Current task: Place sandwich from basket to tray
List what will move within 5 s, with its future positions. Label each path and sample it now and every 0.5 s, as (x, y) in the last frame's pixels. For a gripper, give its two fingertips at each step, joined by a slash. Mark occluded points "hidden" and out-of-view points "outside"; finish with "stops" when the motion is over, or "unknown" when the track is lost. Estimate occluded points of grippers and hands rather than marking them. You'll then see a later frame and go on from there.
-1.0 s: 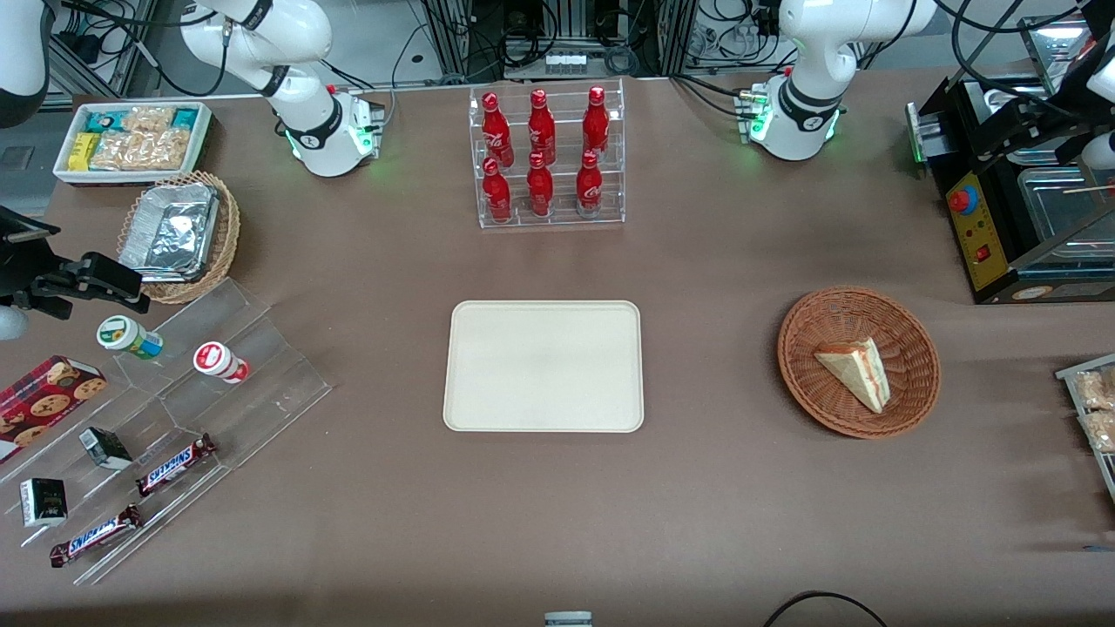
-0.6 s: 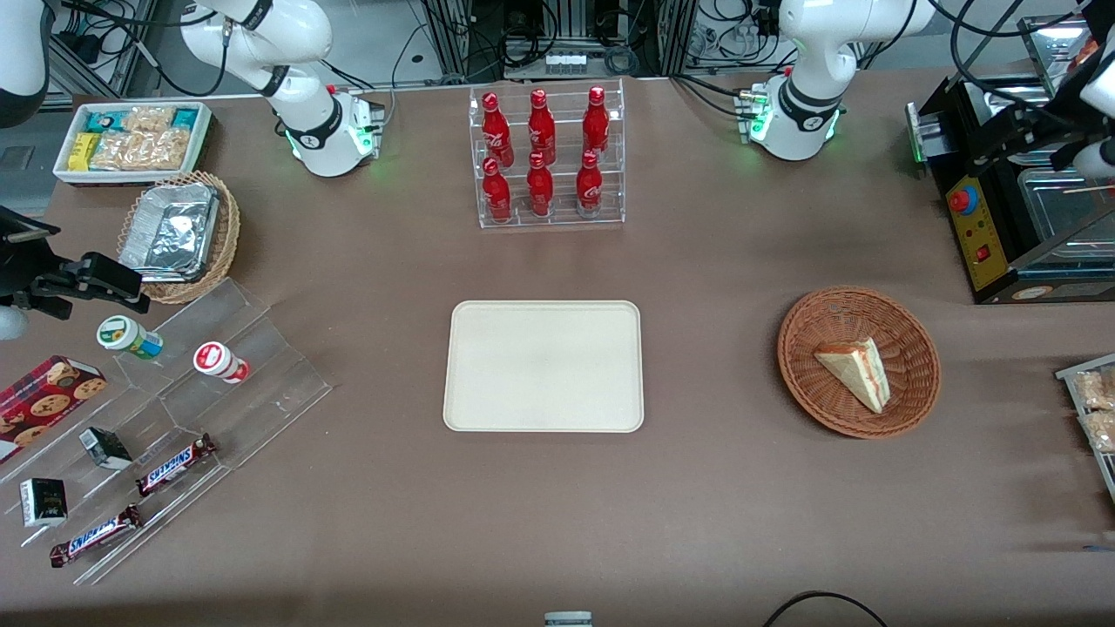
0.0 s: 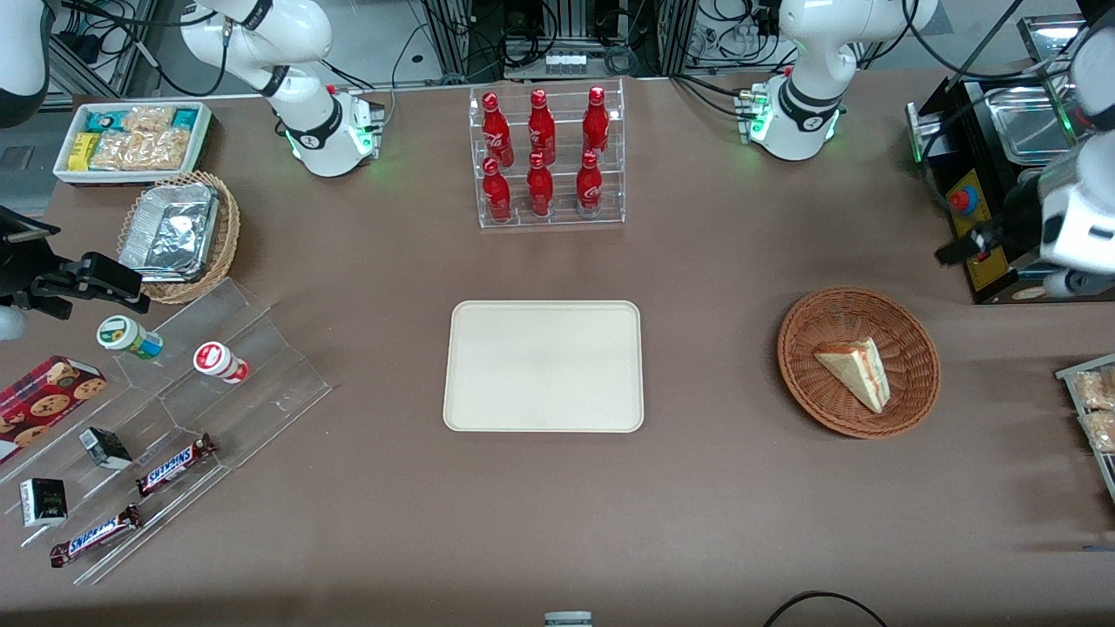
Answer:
triangular sandwich: (857, 371) (857, 371) (857, 371) (857, 371) (857, 371) (857, 371) (852, 365) (816, 354) (721, 356) (635, 368) (597, 374)
gripper: (942, 256)/(996, 228) (898, 318)/(930, 281) (880, 349)/(906, 311) (875, 366)/(897, 328) (855, 370)/(878, 334) (843, 368)/(867, 335) (848, 358)/(858, 346) (812, 333)/(820, 327) (701, 319)/(711, 315) (602, 338)/(611, 336) (594, 351)/(602, 349)

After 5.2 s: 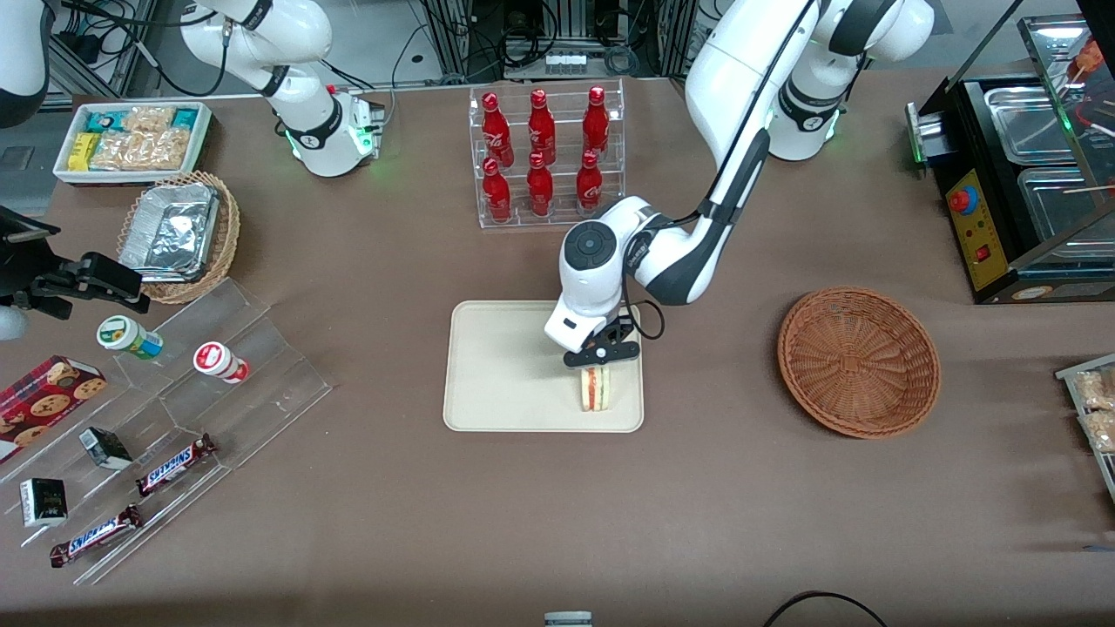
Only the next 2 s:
gripper: (587, 351)/(604, 348) (582, 349)/(630, 338) (651, 328)/(705, 306) (770, 299)/(831, 273) (908, 249)/(976, 226)

